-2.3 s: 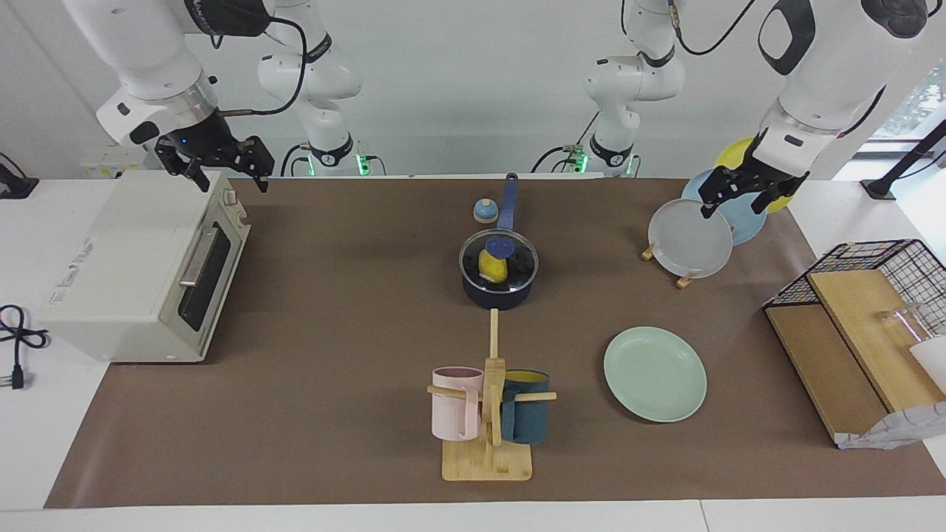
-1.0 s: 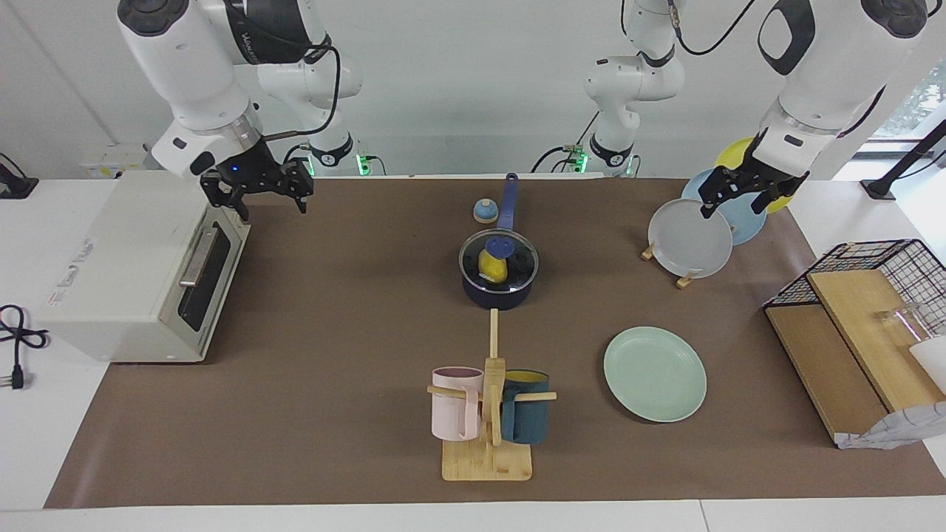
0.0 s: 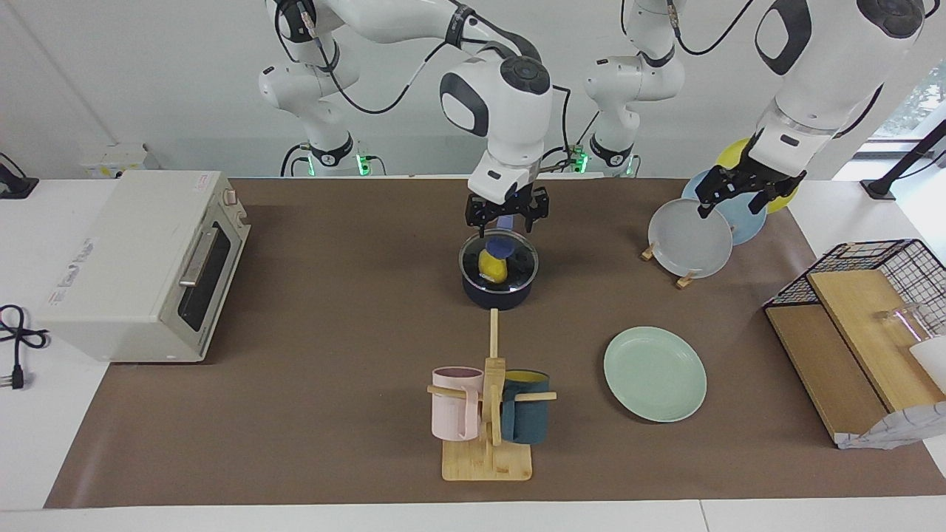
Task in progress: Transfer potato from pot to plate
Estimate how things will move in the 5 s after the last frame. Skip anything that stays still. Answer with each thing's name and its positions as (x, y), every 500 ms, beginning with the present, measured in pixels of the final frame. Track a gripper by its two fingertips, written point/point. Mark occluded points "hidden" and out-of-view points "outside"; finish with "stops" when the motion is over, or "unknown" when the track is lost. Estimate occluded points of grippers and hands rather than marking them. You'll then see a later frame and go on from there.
glass lid with blue knob: (498, 260) (498, 260) (498, 260) (498, 260) (498, 260) (495, 262) (452, 284) (333, 325) (323, 333) (307, 338) (307, 338)
robot's left gripper: (706, 214)/(753, 209) (708, 214)/(755, 209) (708, 214)/(755, 209) (707, 214)/(754, 210) (706, 214)/(753, 210) (708, 217)/(756, 212) (676, 220)/(723, 216) (513, 238)/(552, 225) (480, 252)/(516, 241) (483, 267)/(517, 254) (482, 274)/(515, 261)
robot's right gripper: (482, 235)/(525, 231) (480, 250)/(519, 246) (482, 248)/(515, 244) (484, 251)/(515, 247) (485, 252)/(512, 248) (485, 251)/(512, 248) (439, 271)/(467, 264) (314, 317)/(344, 306) (304, 326)/(333, 315) (287, 329)/(317, 321) (286, 331)/(316, 324)

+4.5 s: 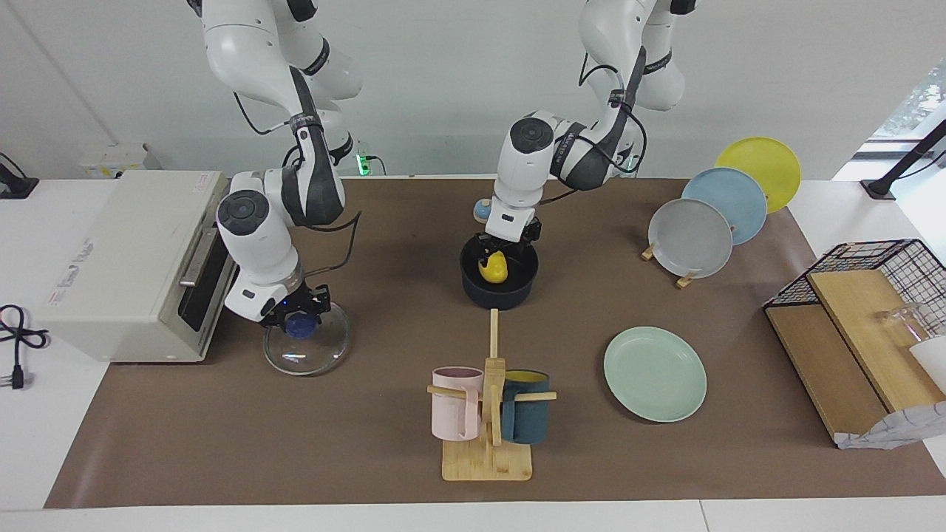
yellow potato: (492, 265) (493, 265) (494, 266) (499, 267) (537, 265) (643, 307) (666, 357) (656, 373) stops
robot's left gripper: (484, 267)/(517, 255) (482, 274)/(515, 261) (478, 271)/(507, 261) (481, 271)/(503, 263) (521, 266)/(545, 256) (644, 298)/(671, 289) (656, 366)/(681, 359) (645, 371)/(672, 364) (669, 360)/(709, 350) (701, 237)/(747, 228) (682, 196)/(728, 189)
robot's right gripper: (287, 329)/(317, 321) (286, 332)/(317, 324) (265, 324)/(310, 314) (247, 298)/(296, 289) (240, 275)/(290, 269) (230, 245)/(283, 241) (209, 204)/(263, 204) (219, 207)/(274, 206) (221, 208)/(275, 207) (214, 204)/(268, 203) (212, 203)/(266, 202)

